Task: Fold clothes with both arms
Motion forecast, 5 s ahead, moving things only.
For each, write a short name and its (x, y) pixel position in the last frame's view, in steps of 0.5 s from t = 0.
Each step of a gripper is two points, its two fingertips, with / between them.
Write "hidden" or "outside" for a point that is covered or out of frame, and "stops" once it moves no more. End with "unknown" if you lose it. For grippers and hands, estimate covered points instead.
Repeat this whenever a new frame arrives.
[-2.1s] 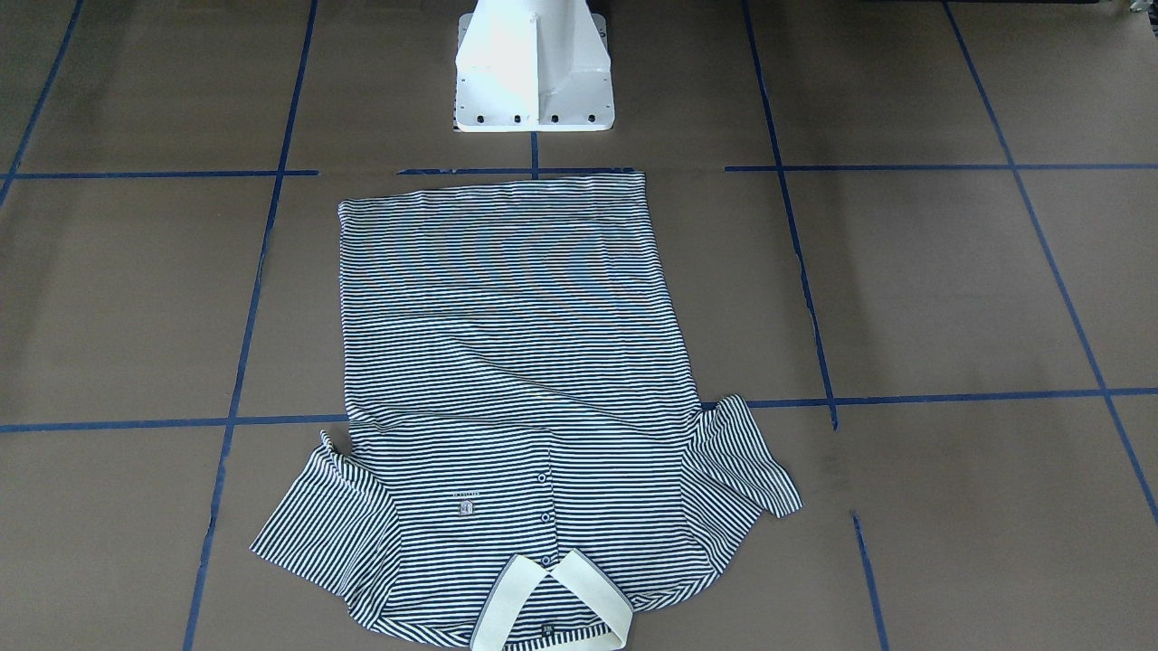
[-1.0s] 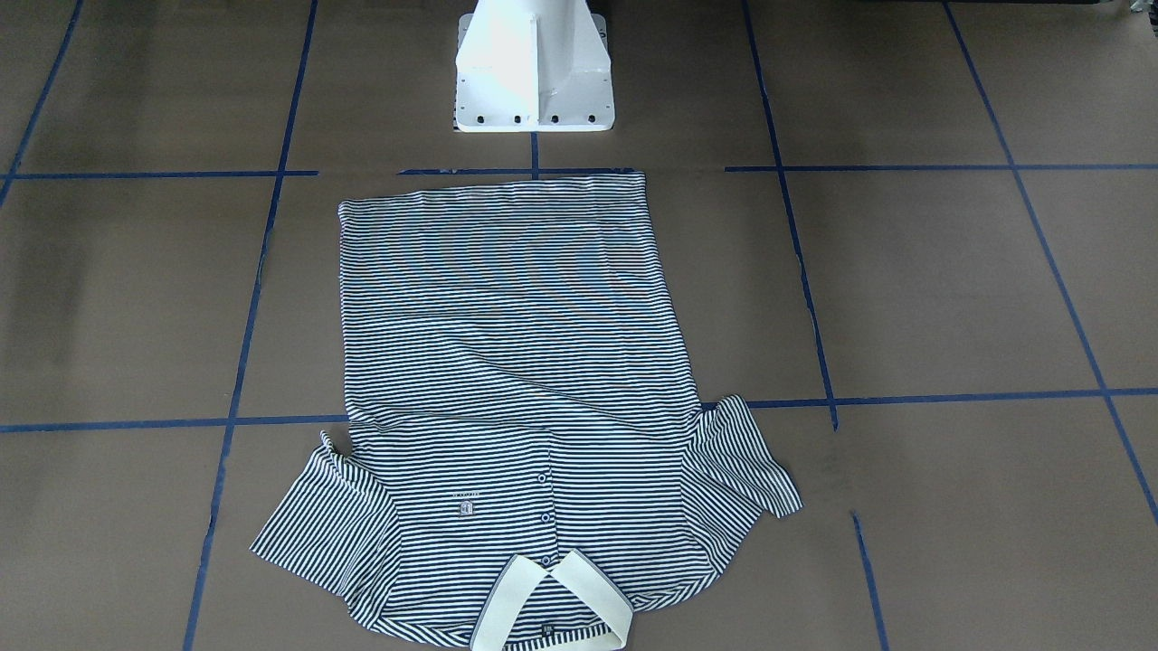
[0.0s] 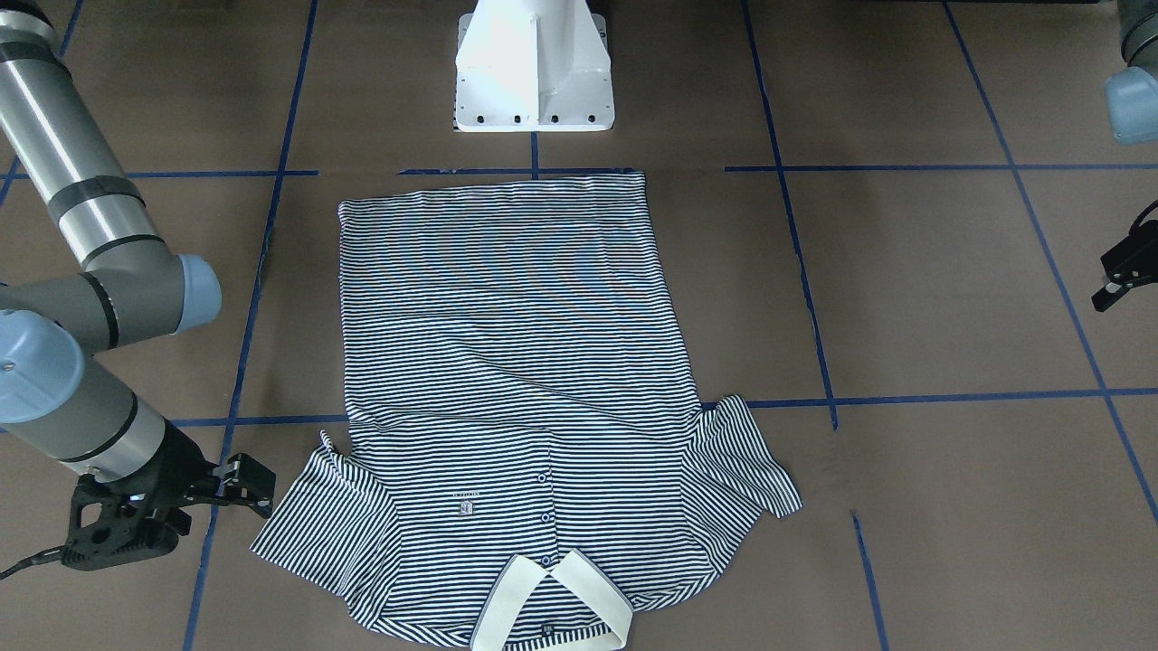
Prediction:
robot's left gripper: outside/(1100, 308) outside/(1098, 308) outside/(1097, 308) outside/(1097, 310) outside/(1097, 313) outside/(1097, 314) outside/(1095, 314) (1146, 348)/(1065, 324) (969, 376)/(895, 368) (854, 428)/(788, 439) (842, 491)/(781, 506)
robot's right gripper: (266, 511)/(191, 527) (299, 525)/(229, 539) (299, 532)/(235, 544) (289, 538)/(255, 544) (295, 544)/(294, 544) (378, 509)/(377, 510) (456, 512)/(452, 512) (490, 508)/(429, 521) (451, 485)/(372, 507) (373, 458)/(290, 491) (321, 457)/(241, 488)

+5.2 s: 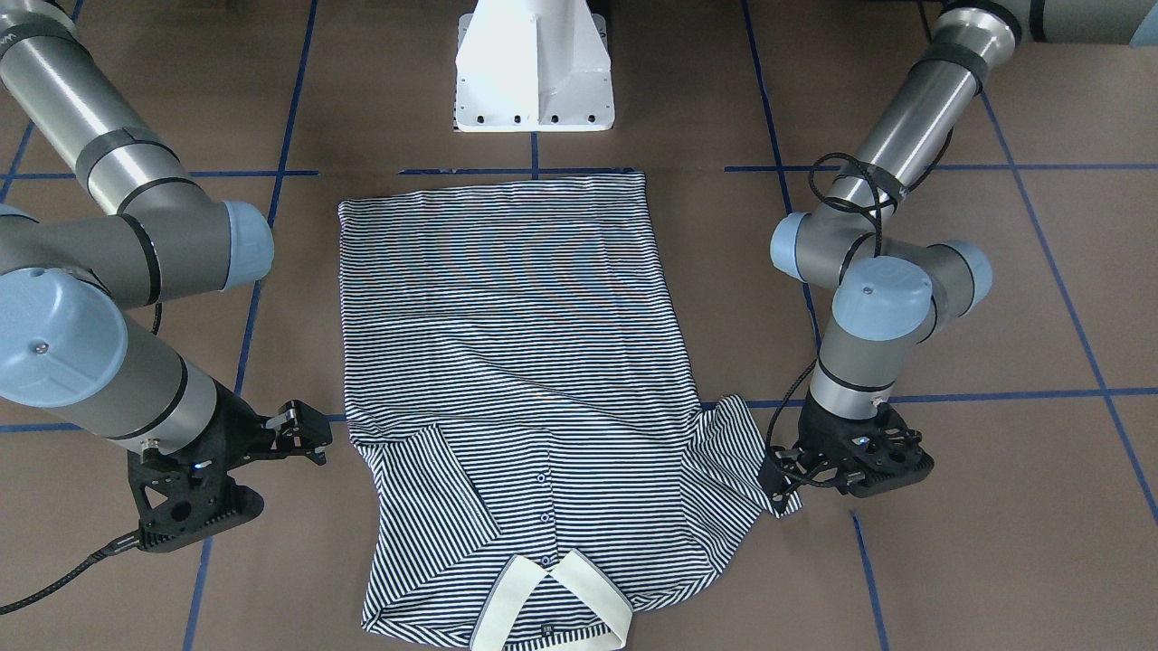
robot's left gripper: (838, 493)/(779, 509) (813, 483)/(759, 497) (797, 488)/(764, 496) (768, 493)/(767, 493) (700, 474)/(699, 474) (632, 485)/(613, 494) (629, 467)/(568, 485) (676, 361)/(609, 366) (722, 271)/(655, 269) (725, 239)/(658, 236) (726, 237)/(658, 234)
robot's right gripper: (320, 457)/(239, 489) (316, 459)/(235, 491) (314, 460)/(234, 491) (308, 460)/(228, 490) (292, 461)/(215, 492) (292, 461)/(214, 492) (297, 460)/(219, 488) (293, 420)/(217, 442) (335, 298)/(271, 306) (379, 235)/(321, 238) (381, 217)/(326, 217)

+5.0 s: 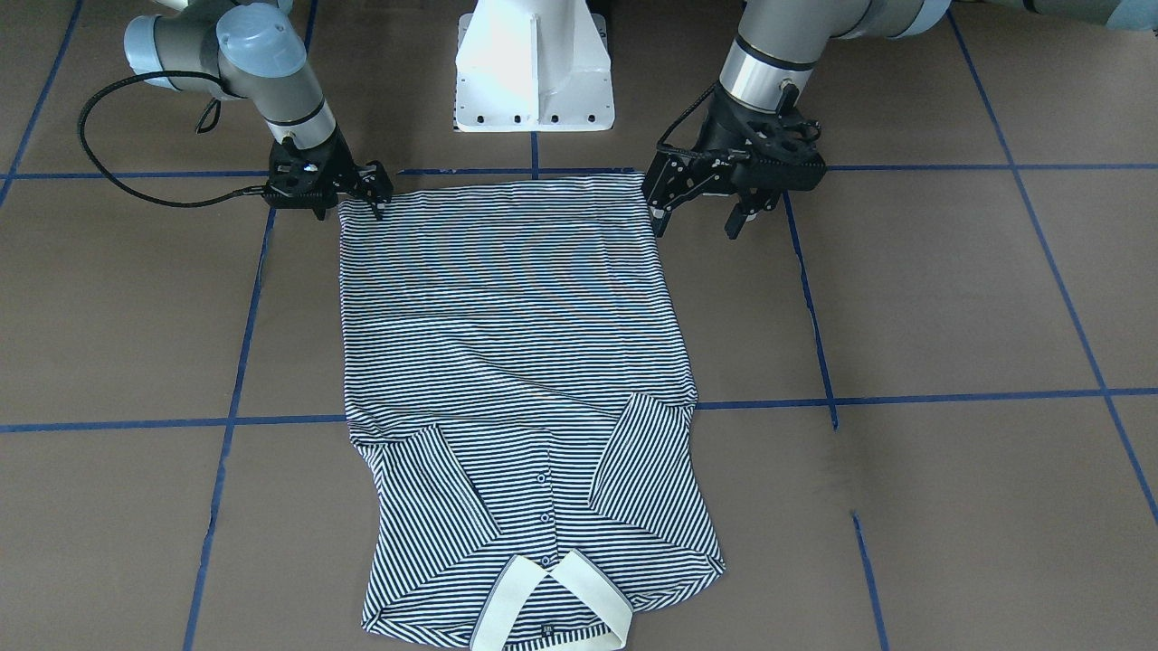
robot's left gripper: (726, 237)/(658, 234) (727, 236)/(659, 233) (723, 236)/(655, 233) (708, 225)/(644, 226) (650, 167)/(602, 184) (653, 162)/(610, 183) (656, 166)/(613, 187) (654, 170)/(612, 190) (653, 173)/(614, 192) stops
robot's right gripper: (381, 217)/(326, 217) (369, 209)/(330, 209) (349, 209)/(347, 209) stops

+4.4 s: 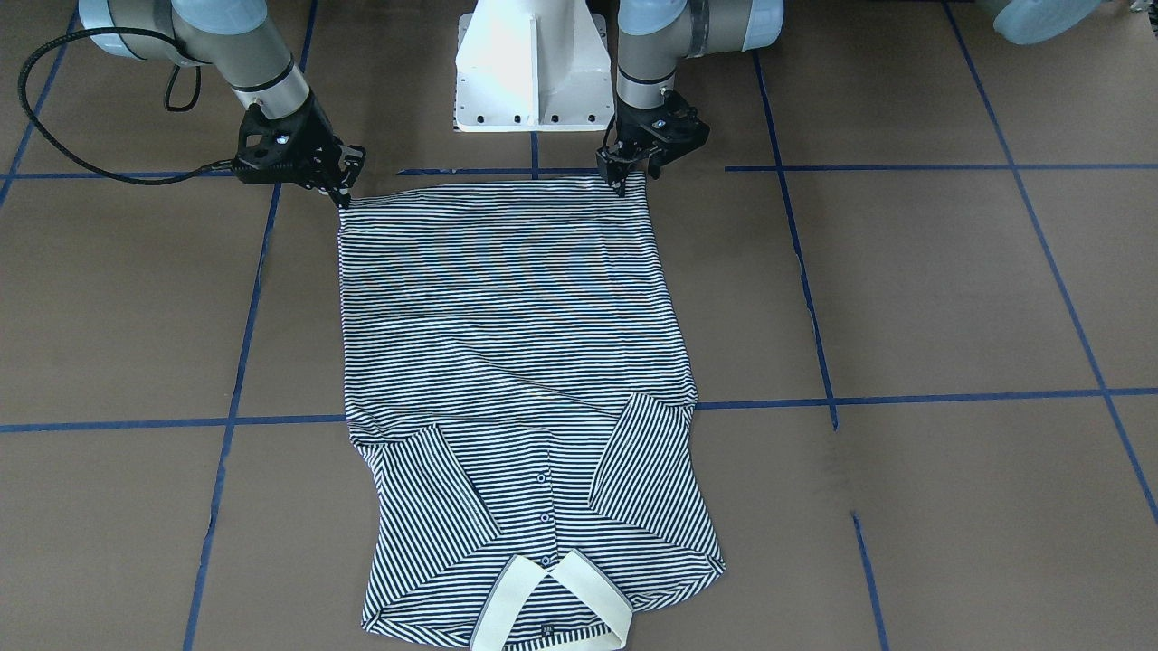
striped polo shirt: (525, 412) (525, 412) (525, 412) (525, 412) (525, 412) (525, 403) (527, 388) (528, 372) (527, 331) (527, 301) (534, 341)
robot's left gripper: (651, 180)/(619, 196) (645, 177)/(618, 191) (645, 178)/(619, 191) (647, 179)/(620, 192) (648, 179)/(622, 192) (639, 184)/(630, 189) (628, 173)/(627, 173) (650, 132)/(649, 132) (657, 85)/(656, 85) (655, 82)/(654, 82) (678, 152)/(676, 153)
robot's right gripper: (347, 204)/(346, 204) (346, 204)/(344, 204) (345, 204)/(344, 204) (345, 204)/(344, 204) (346, 204)/(345, 204) (346, 204)/(344, 204) (343, 202)/(341, 202) (331, 164)/(329, 164) (341, 87)/(339, 88) (354, 89)/(352, 89) (342, 204)/(340, 205)

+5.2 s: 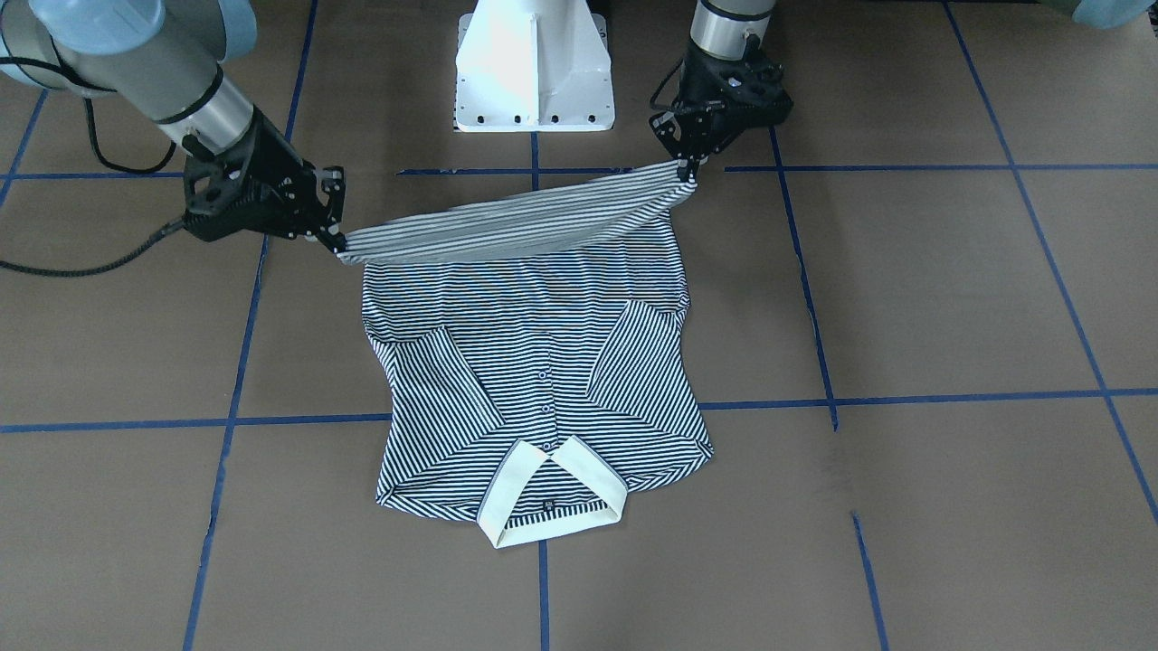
striped polo shirt: (536, 354) (539, 389) stops
robot's left gripper: (686, 185)/(684, 185) (702, 303)/(700, 303) (730, 390)/(728, 391) (735, 415)/(734, 415) (721, 417)/(719, 418) (727, 412)/(699, 418) (742, 382)/(680, 390) (748, 359)/(686, 366) stops
robot's right gripper: (343, 252)/(341, 252) (357, 385)/(355, 385) (363, 460)/(361, 460) (353, 484)/(351, 484) (364, 488)/(362, 488) (373, 487)/(355, 490) (391, 447)/(328, 454) (401, 348)/(337, 344) (405, 324)/(344, 318) (399, 323)/(352, 318) (371, 316)/(371, 316)

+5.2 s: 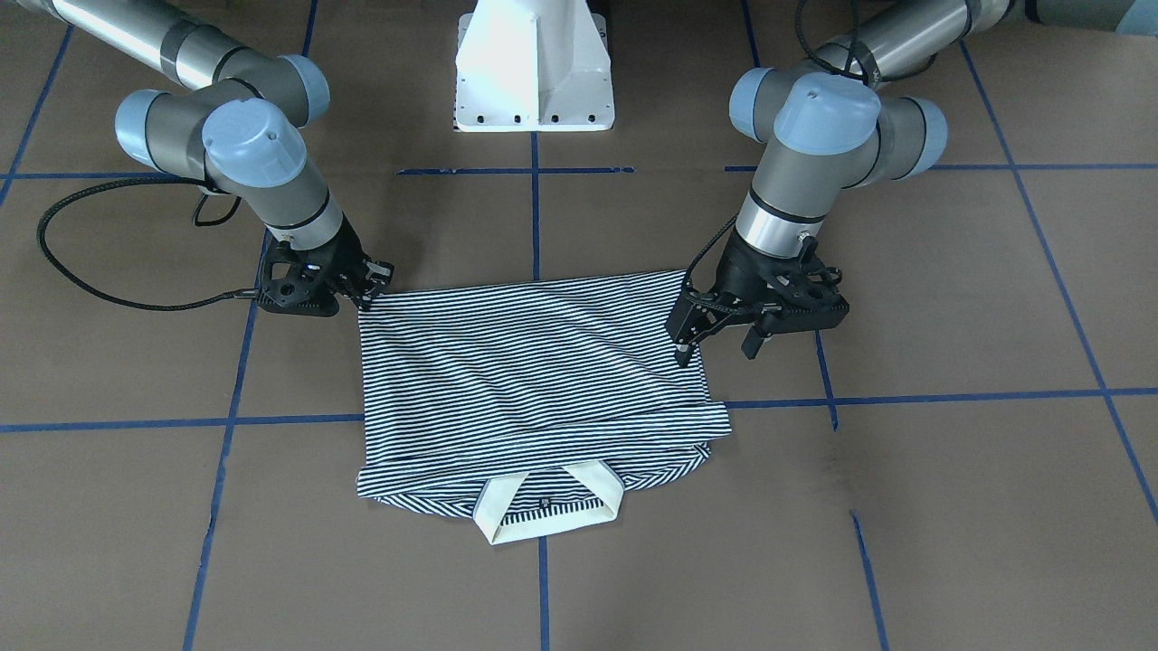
striped polo shirt: (536, 394) (474, 310) (427, 245) (425, 243) (423, 240) (423, 240) (423, 240) (423, 240) (425, 241) (459, 266) (493, 290)
robot's left gripper: (744, 357)/(681, 364) (741, 356)/(678, 362) (739, 353)/(676, 358) (691, 286)/(634, 297) (619, 196)/(575, 218) (610, 191)/(572, 214) (610, 199)/(573, 222) (606, 206)/(571, 228) (591, 223)/(588, 226) (610, 255)/(609, 255) (651, 342)/(650, 343)
robot's right gripper: (368, 304)/(367, 304) (354, 207)/(353, 207) (351, 91)/(346, 91) (388, 107)/(349, 104) (415, 156)/(356, 155) (420, 169)/(361, 168) (420, 168)/(360, 167) (419, 168)/(360, 168) (418, 168)/(358, 168) (414, 164)/(355, 164) (407, 162)/(348, 161)

